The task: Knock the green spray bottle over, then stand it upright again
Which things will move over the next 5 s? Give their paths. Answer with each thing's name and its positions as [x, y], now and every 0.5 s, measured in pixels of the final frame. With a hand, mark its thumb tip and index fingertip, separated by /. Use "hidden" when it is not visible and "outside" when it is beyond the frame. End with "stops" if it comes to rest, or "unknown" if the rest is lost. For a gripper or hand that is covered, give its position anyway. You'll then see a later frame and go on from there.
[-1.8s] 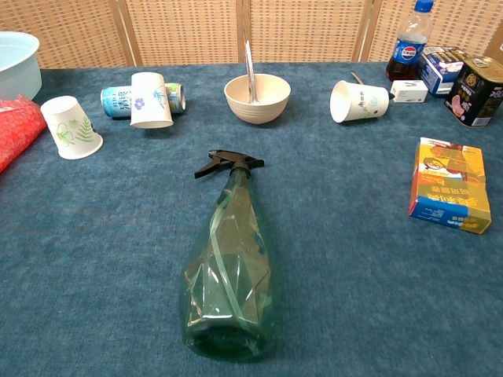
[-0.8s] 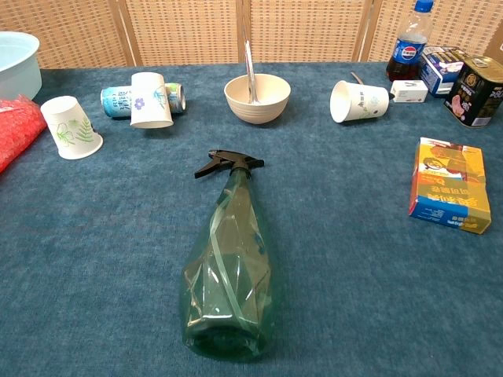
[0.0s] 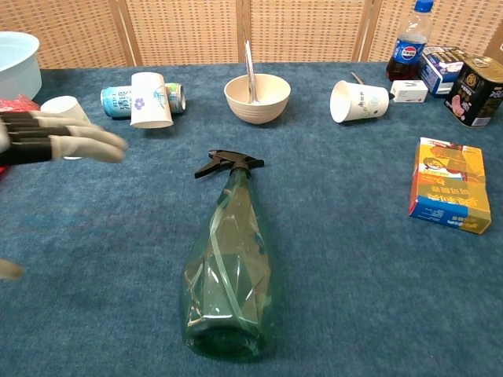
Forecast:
green spray bottle: [229, 267] [230, 267] [235, 267] [261, 266] [294, 252] [318, 229] [324, 211] [346, 190] stops
left robot hand: [21, 273]/[122, 157] [110, 265]/[199, 163] [187, 260]/[263, 170] [218, 269]/[289, 176] [257, 275]/[323, 177] [286, 260]/[343, 167] [281, 229]/[334, 147] [320, 213]/[372, 132] [305, 199]/[362, 103] [137, 148]/[188, 37] outside

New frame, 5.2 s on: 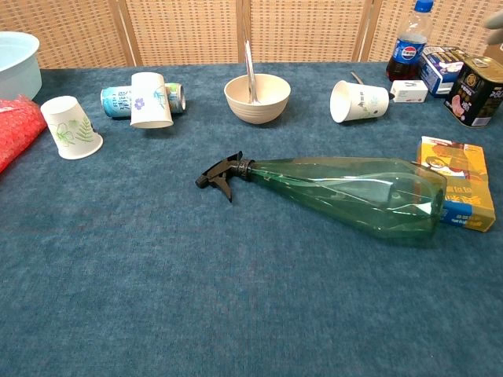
green spray bottle: [346, 192] [346, 192] [346, 192] [346, 192] [346, 192] [346, 192] [346, 192] [346, 192] [353, 195] [365, 192] [385, 154]
right robot hand: [501, 126]/[485, 24] [436, 163]/[390, 60] [365, 179]/[329, 83] [314, 192]/[286, 100] [280, 198]/[259, 112] [279, 210]/[259, 126] [281, 205]/[266, 128] [286, 207]/[277, 152] [299, 207]/[296, 163] [304, 200]/[307, 159] [313, 156]/[320, 114]

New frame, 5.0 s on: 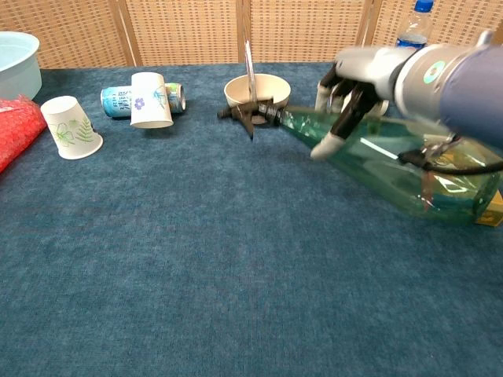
green spray bottle: [385, 154] [366, 85] [352, 68] [346, 67] [348, 73] [336, 76] [334, 85] [342, 96] [357, 96] [374, 96] [384, 88]
right robot hand: [313, 156]/[320, 114] [304, 65]/[323, 28] [298, 11]/[318, 0] [308, 13]/[326, 0] [313, 33]/[335, 0] [303, 44]/[326, 0] [299, 57]/[323, 11] [306, 69]/[332, 24] [322, 68]/[348, 21] [343, 69]/[371, 20] [363, 62]/[393, 10]

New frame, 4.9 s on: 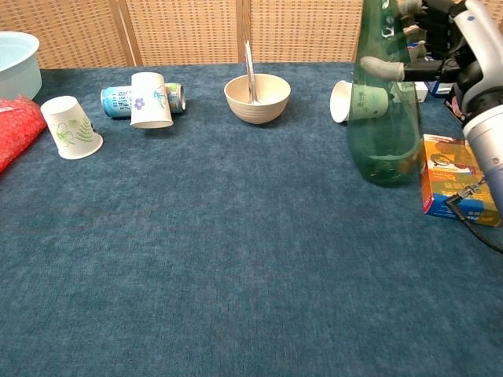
green spray bottle: [384, 89] [382, 86] [384, 81] [385, 88] [381, 93] [362, 96] [354, 98] stops
right robot hand: [362, 62]/[391, 11] [369, 60]/[401, 8] [376, 49]/[406, 5] [380, 45]/[395, 22] [368, 44]/[377, 27] [338, 48]/[349, 28] [326, 47]/[337, 29] [347, 31]/[346, 30] [379, 41]/[378, 36] [450, 53]/[443, 39] outside

